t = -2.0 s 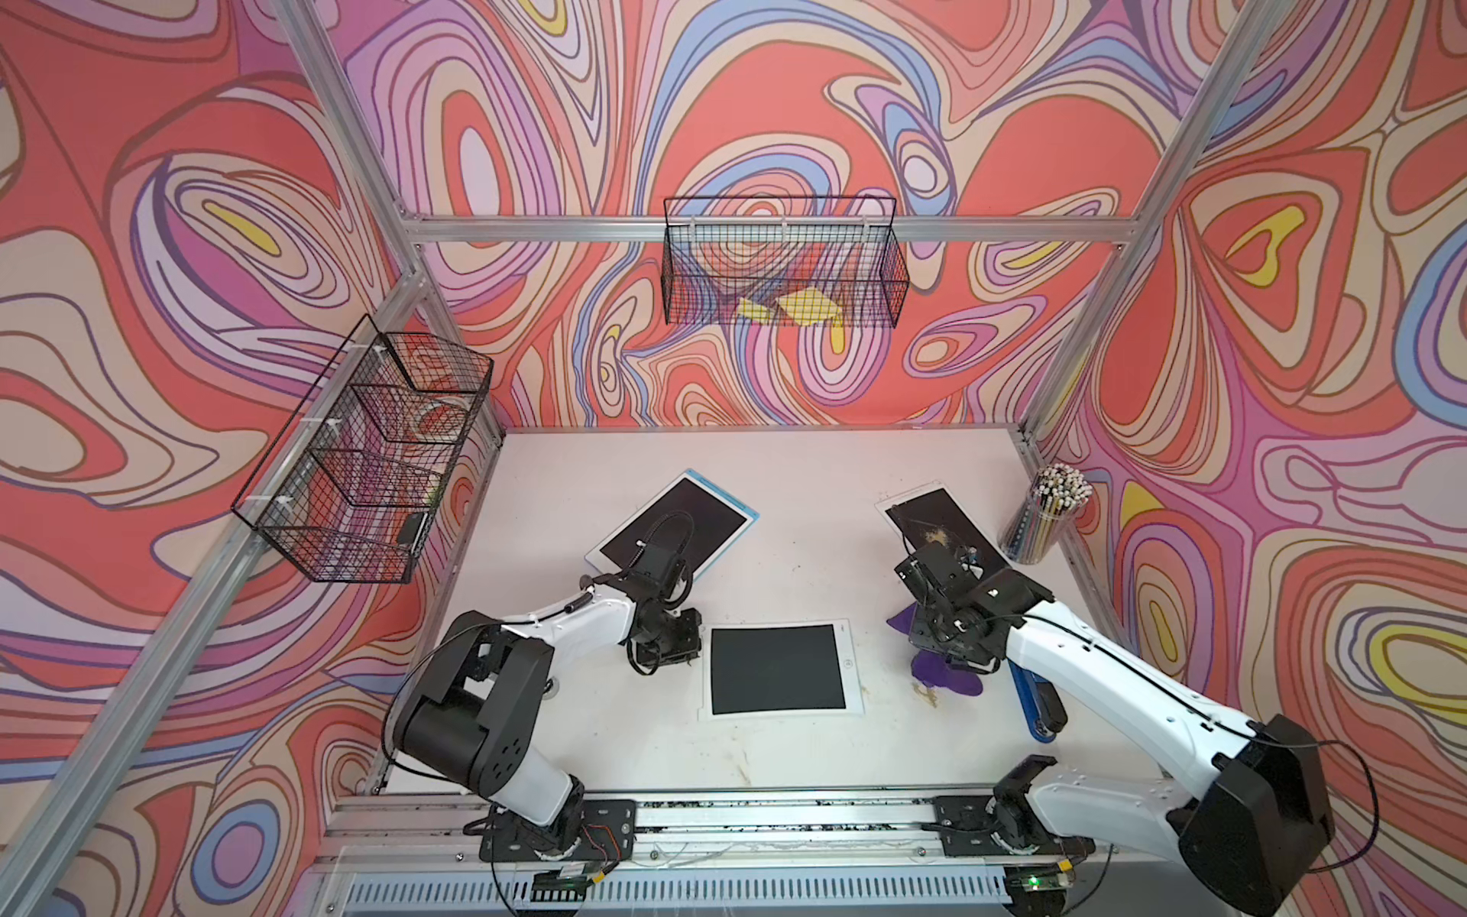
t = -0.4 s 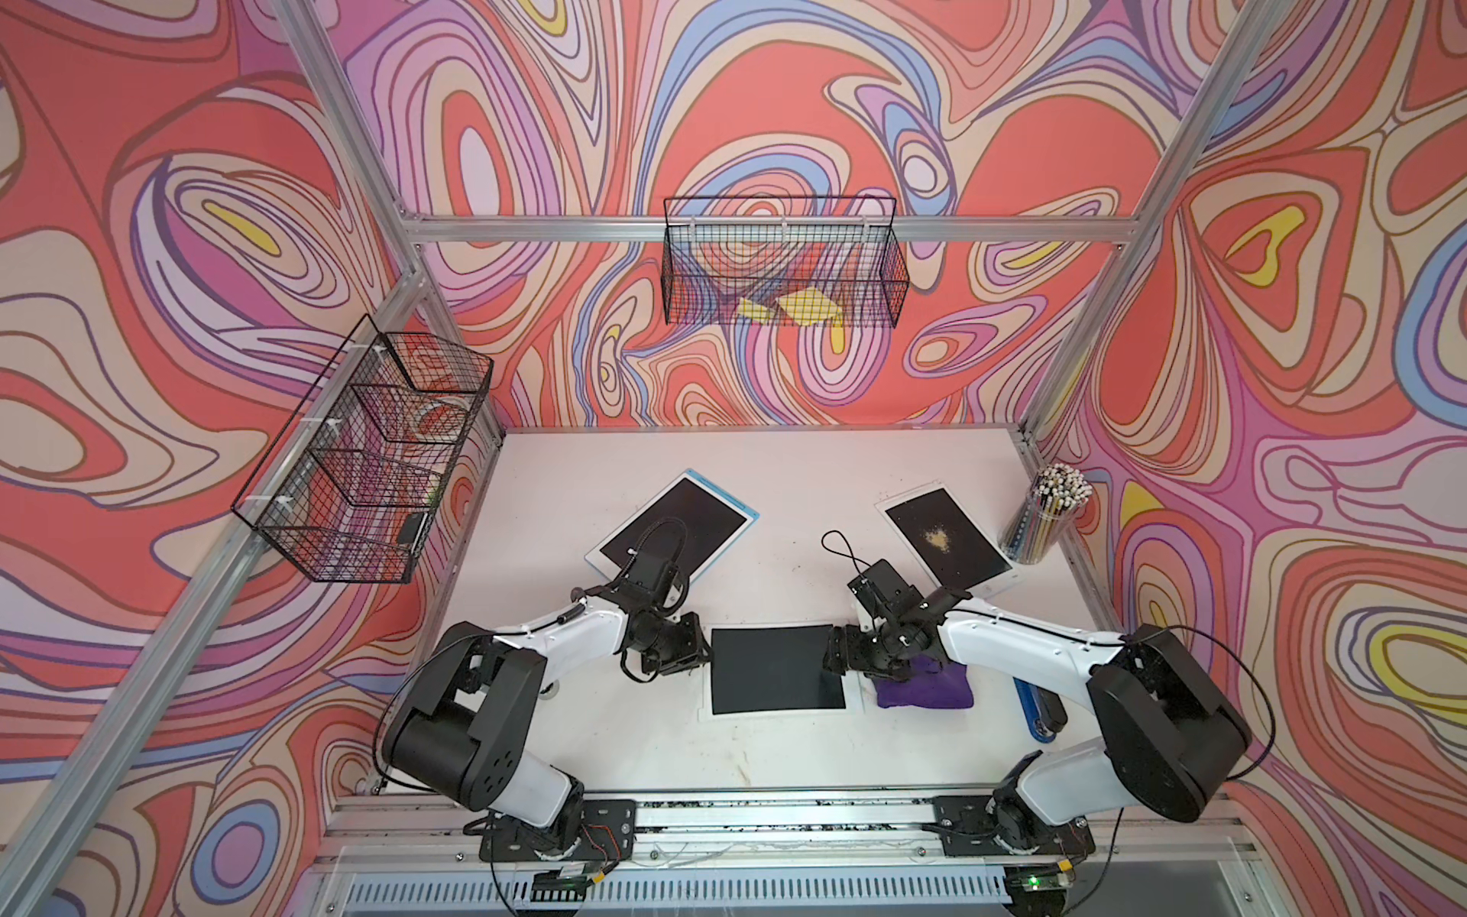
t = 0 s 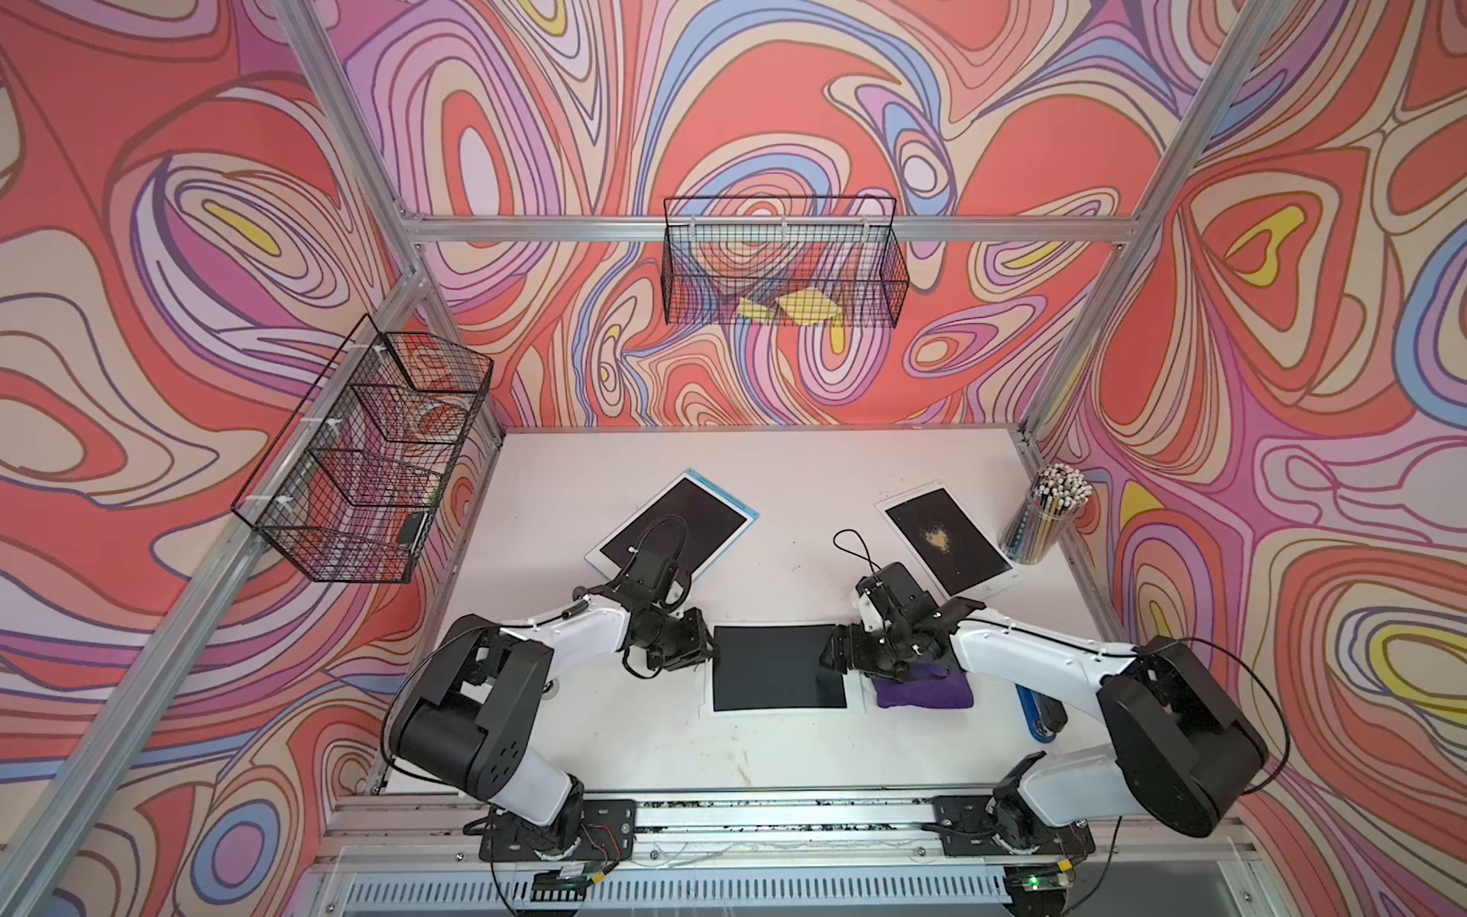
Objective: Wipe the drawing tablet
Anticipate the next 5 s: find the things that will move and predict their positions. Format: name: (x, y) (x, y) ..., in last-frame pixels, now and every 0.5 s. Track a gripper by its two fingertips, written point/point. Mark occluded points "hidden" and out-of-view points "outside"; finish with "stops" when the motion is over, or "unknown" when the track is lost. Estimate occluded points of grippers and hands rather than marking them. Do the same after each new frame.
clean white drawing tablet: (782, 667) (782, 661) (782, 649) (782, 641) (782, 638) (784, 616) (788, 588) (792, 563) (797, 539) stops
robot's left gripper: (705, 659)/(719, 653) (709, 651)/(721, 645) (709, 651)/(721, 645) (712, 652)/(724, 645) (712, 652)/(724, 646) (708, 632)/(724, 625) (717, 604)/(732, 592) (726, 577)/(734, 558) (735, 565)/(741, 544) (745, 567)/(750, 546) (755, 560)/(757, 549)
robot's right gripper: (819, 663)/(856, 671) (826, 662)/(860, 670) (821, 638)/(847, 645) (810, 631)/(826, 637) (812, 635)/(815, 636) (809, 613)/(811, 614) (825, 574)/(826, 575) (838, 542)/(839, 543) (838, 536)/(839, 537) (831, 535)/(831, 536) (821, 542)/(821, 543)

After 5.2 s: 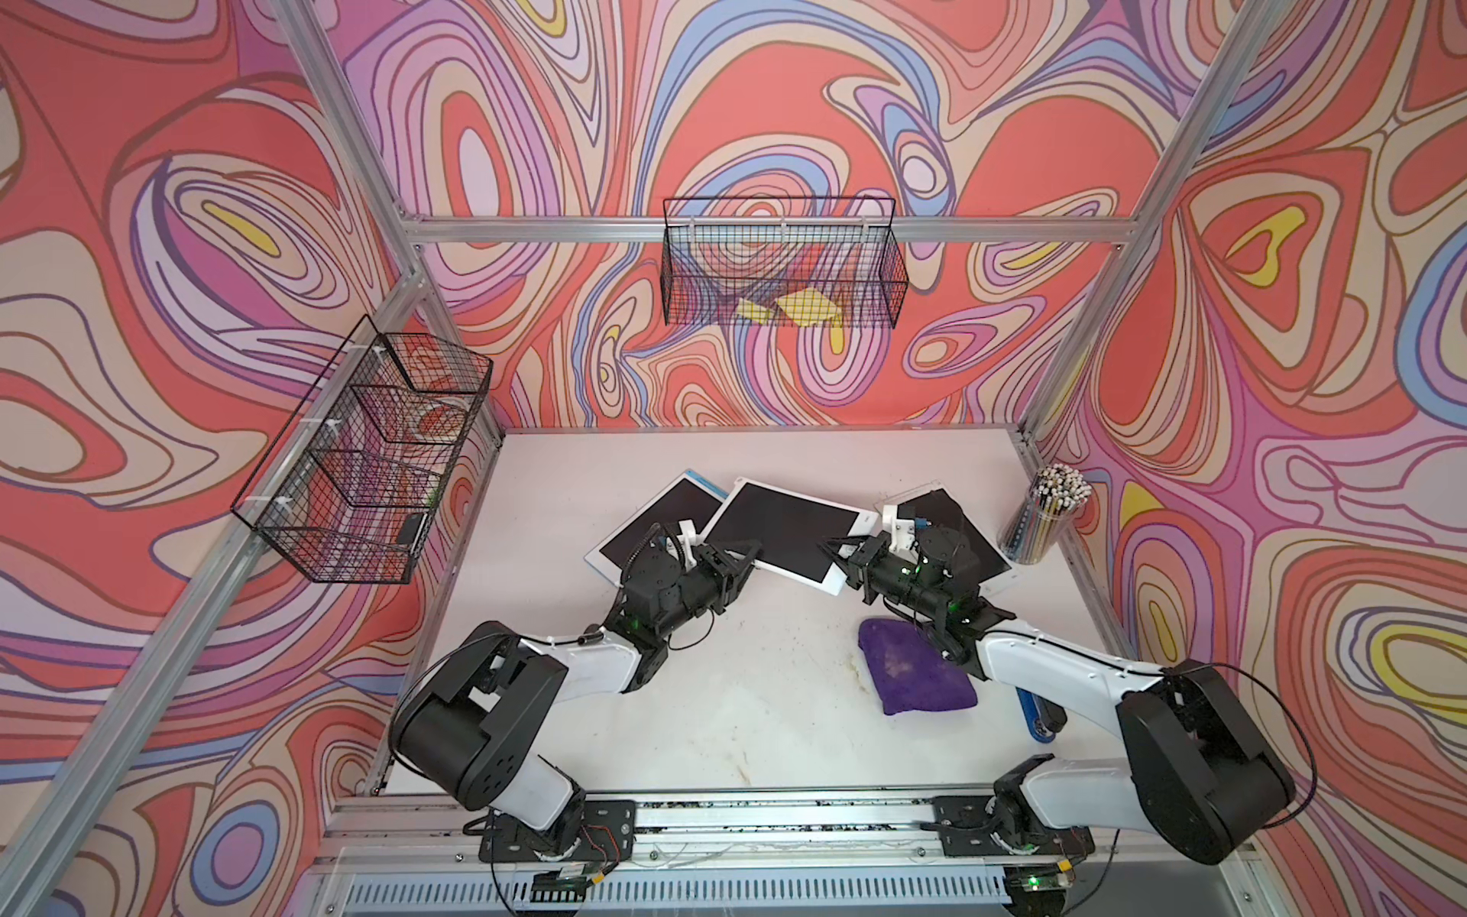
clean white drawing tablet: (789, 534) (780, 540) (772, 557) (790, 570) (795, 569) (787, 559) (754, 531) (734, 514) (692, 520) (671, 520) (689, 525)
robot's left gripper: (758, 553)/(760, 543) (762, 538)/(762, 537) (736, 564)/(737, 562) (769, 573)/(770, 574) (774, 564)/(775, 565) (776, 571)/(779, 573) (733, 517)/(735, 517) (719, 485)/(721, 484) (678, 501)/(679, 500) (651, 505)/(652, 503) (664, 509)/(665, 508)
robot's right gripper: (819, 541)/(819, 542) (819, 542)/(819, 544) (849, 530)/(869, 553) (868, 574)/(899, 586) (867, 583)/(896, 588) (867, 607)/(898, 613) (866, 612)/(896, 619) (863, 614)/(892, 622) (854, 613)/(881, 621) stops

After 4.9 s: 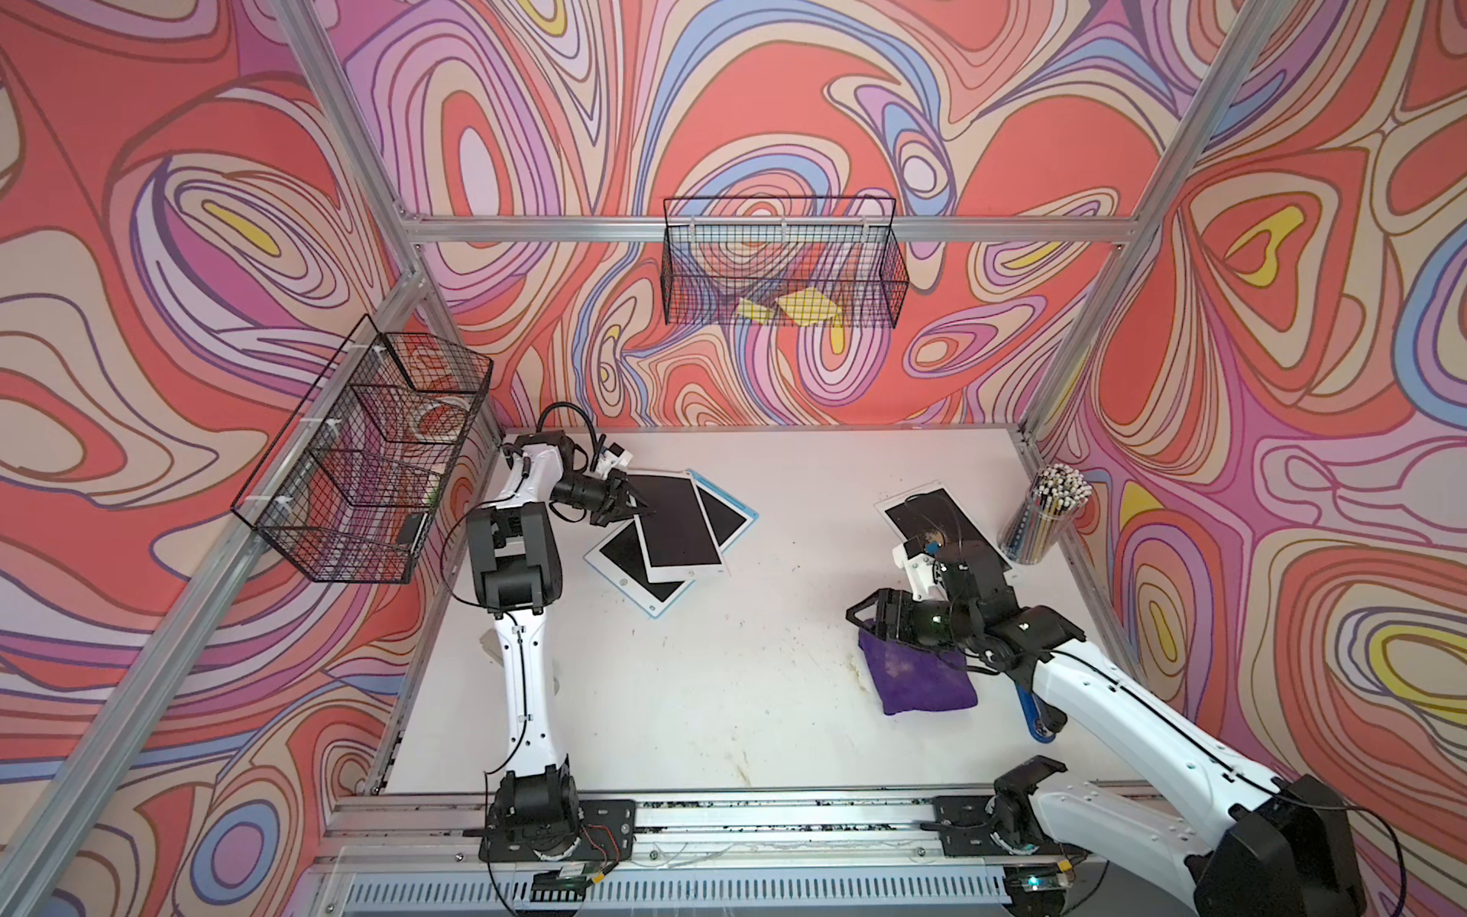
clean white drawing tablet: (674, 525) (775, 520) (811, 503) stops
robot's left gripper: (656, 509)/(657, 508) (767, 504)/(768, 503) (792, 492)/(795, 488) (769, 499)/(796, 480) (741, 506)/(781, 494) (783, 490)/(830, 501) (797, 483)/(846, 502) (848, 487)/(891, 494) (856, 497)/(896, 504) (864, 498)/(901, 498) (871, 506)/(907, 499)
robot's right gripper: (849, 614)/(875, 623) (860, 610)/(888, 619) (874, 609)/(903, 619) (875, 609)/(905, 619) (877, 613)/(910, 624) (879, 597)/(912, 611) (914, 554)/(941, 576) (981, 530)/(1001, 559) (976, 553)/(996, 583) (963, 567)/(980, 597) (961, 564)/(978, 594)

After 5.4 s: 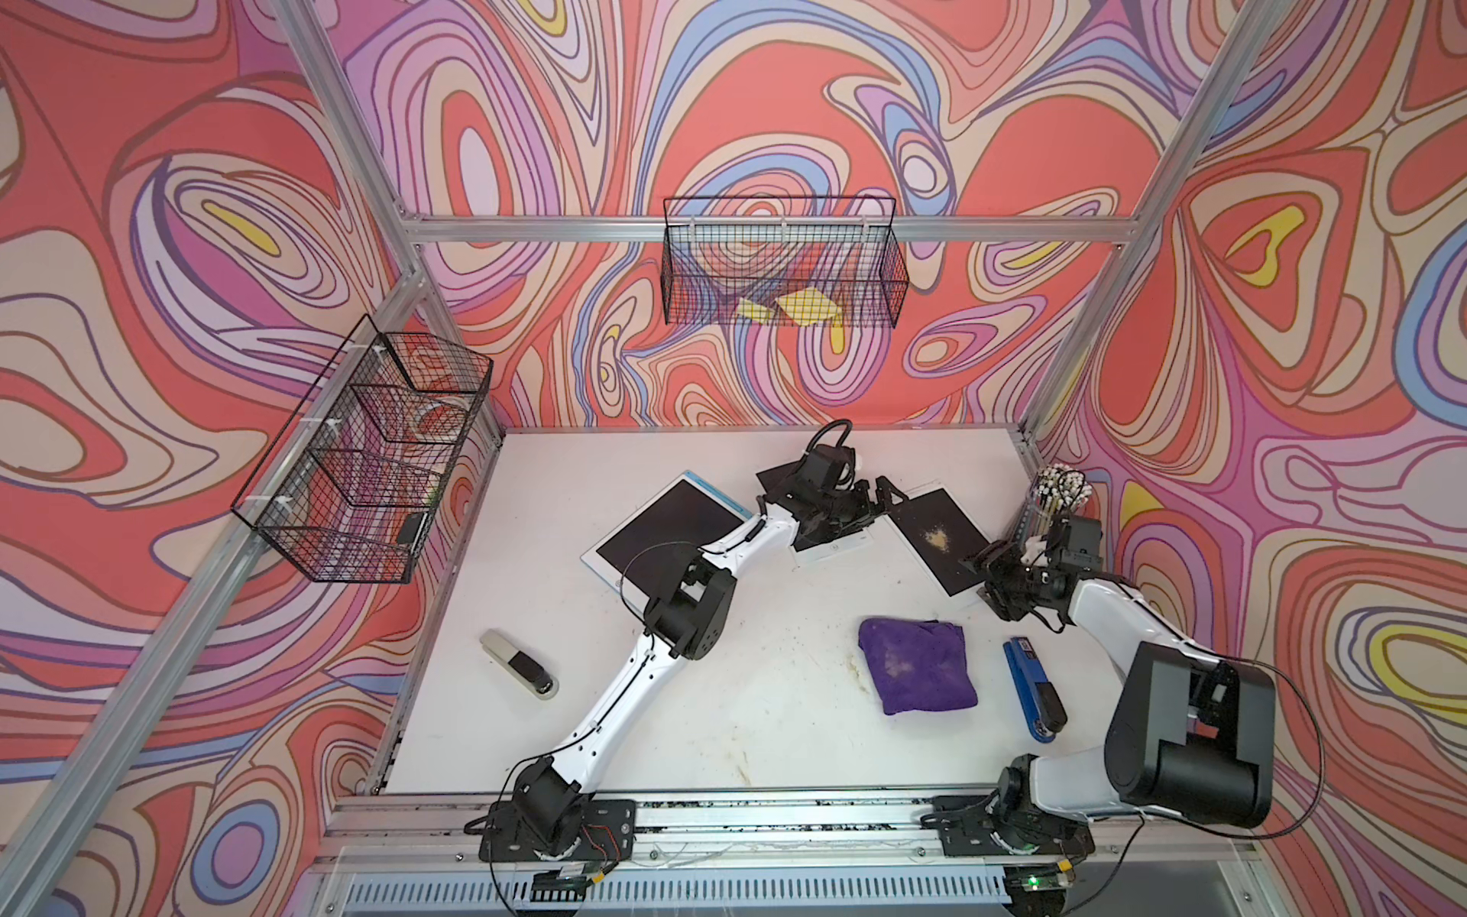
clean white drawing tablet: (811, 504) (811, 504) (811, 504) (809, 504) (809, 504) (777, 507) (759, 500) stops
blue-edged drawing tablet: (672, 539) (672, 539) (672, 539) (672, 539) (672, 539) (656, 539) (637, 532) stops
robot's left gripper: (877, 519)/(910, 501) (853, 525)/(895, 509) (789, 530)/(830, 512) (759, 555)/(799, 535) (761, 575)/(800, 554) (750, 566)/(789, 544) (737, 557)/(778, 537) (836, 538)/(877, 530) (861, 511)/(894, 500) (878, 489)/(908, 475) (886, 500)/(915, 484)
robot's right gripper: (962, 560)/(978, 590) (959, 563)/(975, 593) (952, 568)/(967, 596) (853, 516)/(873, 534) (850, 512)/(871, 528) (794, 524)/(814, 538) (762, 529)/(782, 543) (929, 517)/(958, 543) (958, 565)/(995, 600) stops

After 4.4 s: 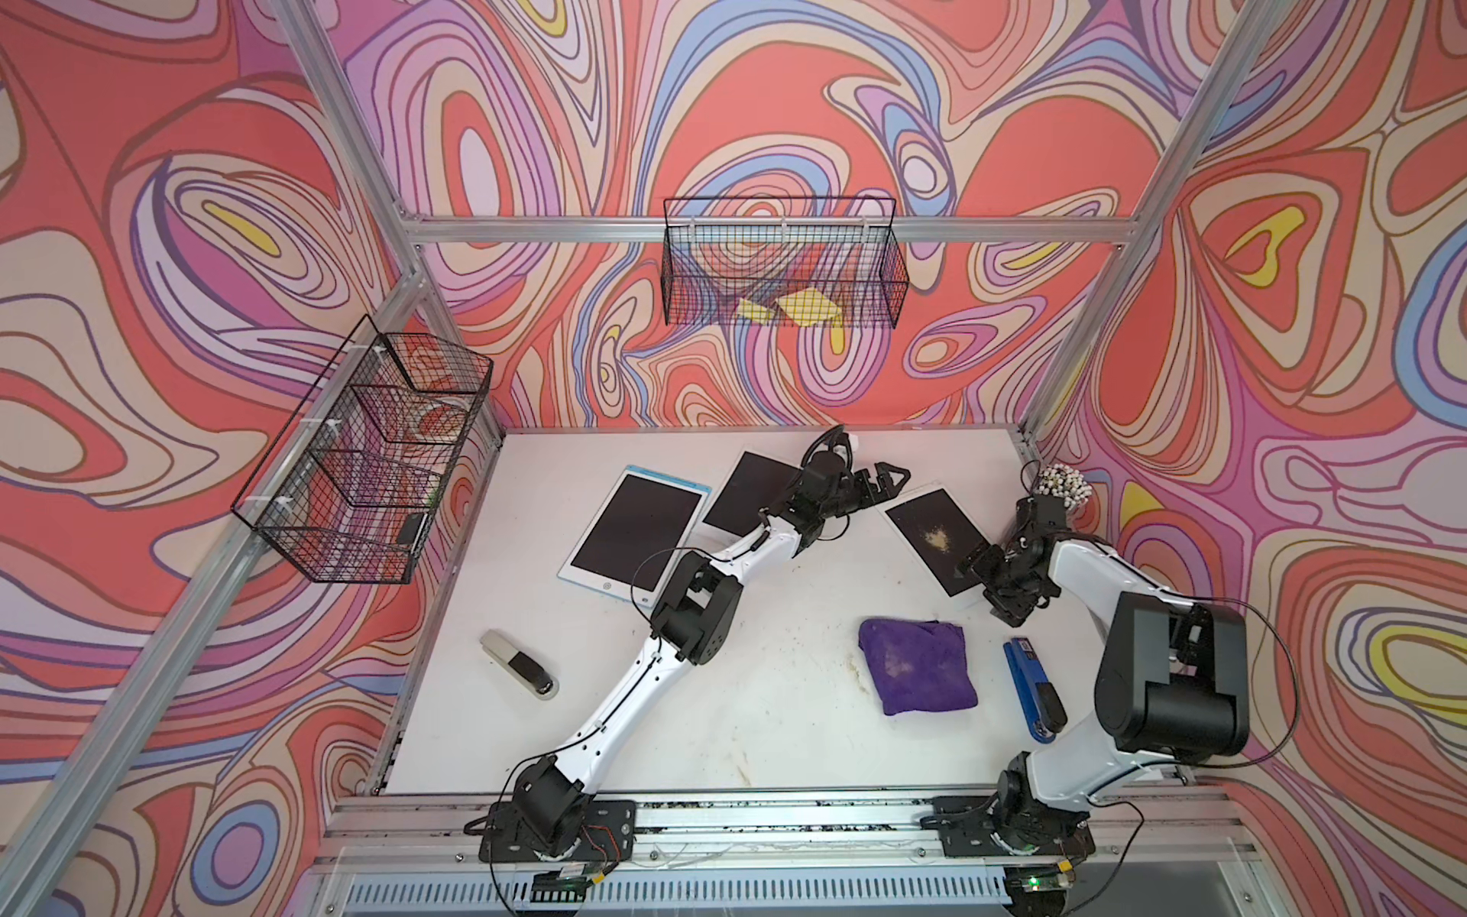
stained white drawing tablet: (947, 539) (947, 539) (930, 520) (907, 509) (900, 508) (901, 509) (882, 515) (855, 544) (825, 584) (799, 626) (795, 635)
robot's left gripper: (880, 485)/(910, 472) (884, 496)/(913, 481) (887, 504)/(913, 486) (843, 501)/(864, 479) (847, 513)/(869, 491) (852, 523)/(879, 502) (842, 526)/(877, 513) (811, 549)/(852, 540) (775, 597)/(818, 590) (743, 639)/(788, 636) (745, 649)/(791, 648)
robot's right gripper: (958, 575)/(992, 610) (960, 574)/(990, 610) (946, 543)/(968, 578) (879, 538)/(904, 566) (924, 497)/(953, 524) (925, 513)/(955, 537) (893, 520)/(921, 544) (862, 545)/(891, 568) (824, 610)/(859, 629) (787, 670)/(826, 683) (799, 645)/(843, 658)

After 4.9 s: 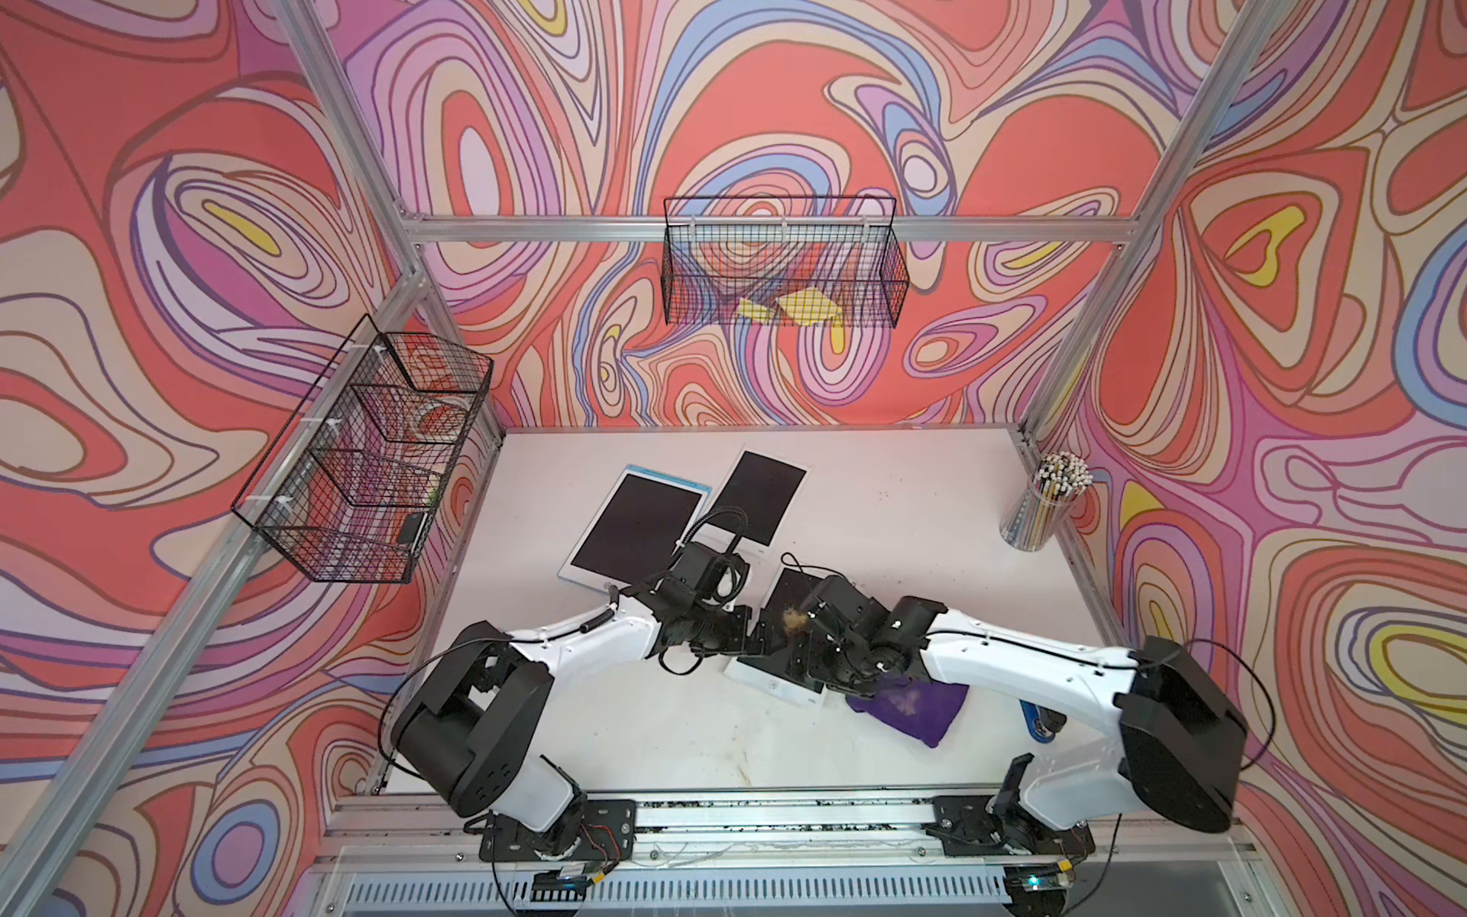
purple cloth: (910, 685) (908, 685) (906, 685) (905, 685) (905, 687) (911, 660) (925, 612) (884, 575) (821, 551) (800, 571) (802, 604)
robot's left gripper: (740, 645)/(786, 644) (740, 654)/(787, 654) (736, 641)/(785, 643) (741, 633)/(790, 634) (739, 624)/(787, 623) (739, 621)/(787, 621) (737, 621)/(785, 621) (736, 633)/(783, 631) (718, 634)/(765, 629) (707, 640)/(753, 637) (723, 664)/(767, 676)
robot's right gripper: (788, 670)/(831, 682) (886, 666)/(936, 683) (891, 683)/(945, 699) (876, 687)/(925, 703) (887, 691)/(911, 703) (916, 653)/(920, 654) (943, 603)/(948, 605) (893, 566)/(897, 568) (829, 530)/(832, 531) (791, 575)/(795, 574) (802, 602)/(806, 602)

